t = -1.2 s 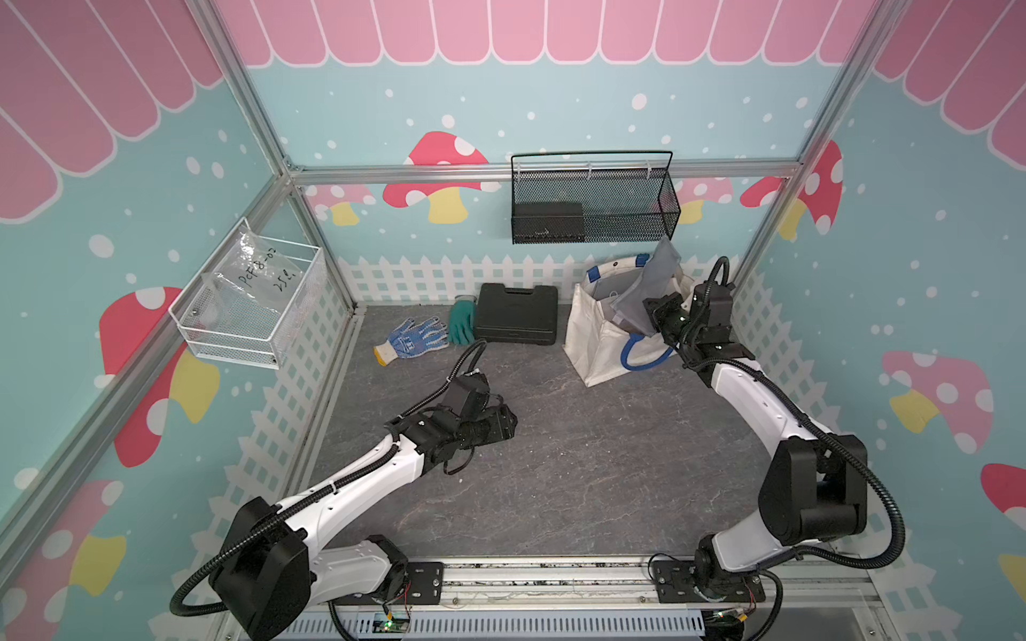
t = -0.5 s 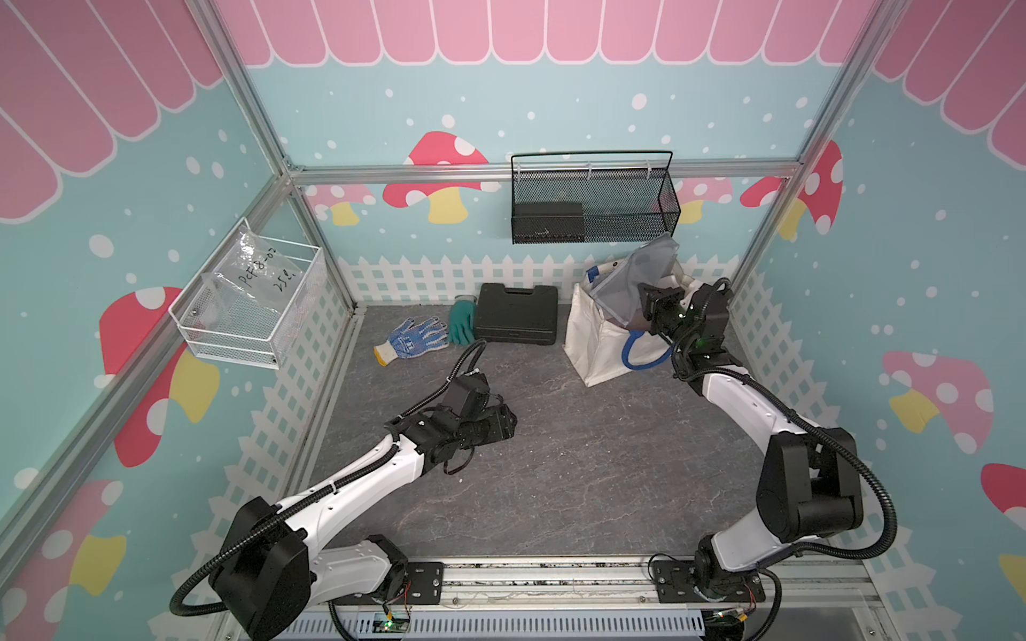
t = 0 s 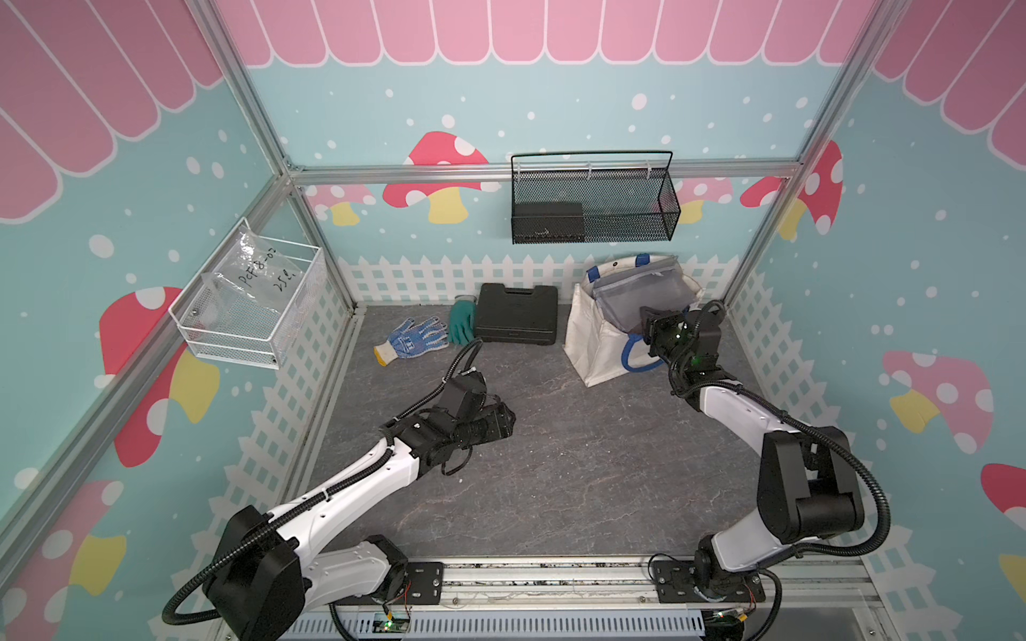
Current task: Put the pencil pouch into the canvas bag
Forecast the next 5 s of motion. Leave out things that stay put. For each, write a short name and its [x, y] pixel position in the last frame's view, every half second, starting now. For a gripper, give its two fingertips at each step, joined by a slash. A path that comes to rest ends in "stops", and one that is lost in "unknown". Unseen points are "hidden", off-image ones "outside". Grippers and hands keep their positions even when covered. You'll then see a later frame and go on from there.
robot's left gripper: [488, 424]/[514, 417] [484, 424]/[510, 417] [484, 424]/[510, 417] [480, 426]/[507, 419] [482, 419]/[509, 412] [479, 416]/[506, 408] [473, 410]/[503, 404] [403, 403]/[444, 388] [387, 399]/[428, 390] [383, 388]/[422, 380] [383, 385]/[422, 376]
robot's right gripper: [642, 307]/[642, 313] [643, 292]/[645, 313] [639, 307]/[644, 326] [639, 262]/[657, 270] [631, 298]/[648, 303] [631, 295]/[648, 298] [644, 280]/[677, 284] [672, 354]/[715, 358] [659, 399]/[698, 397] [662, 388]/[702, 386] [662, 387]/[702, 385]

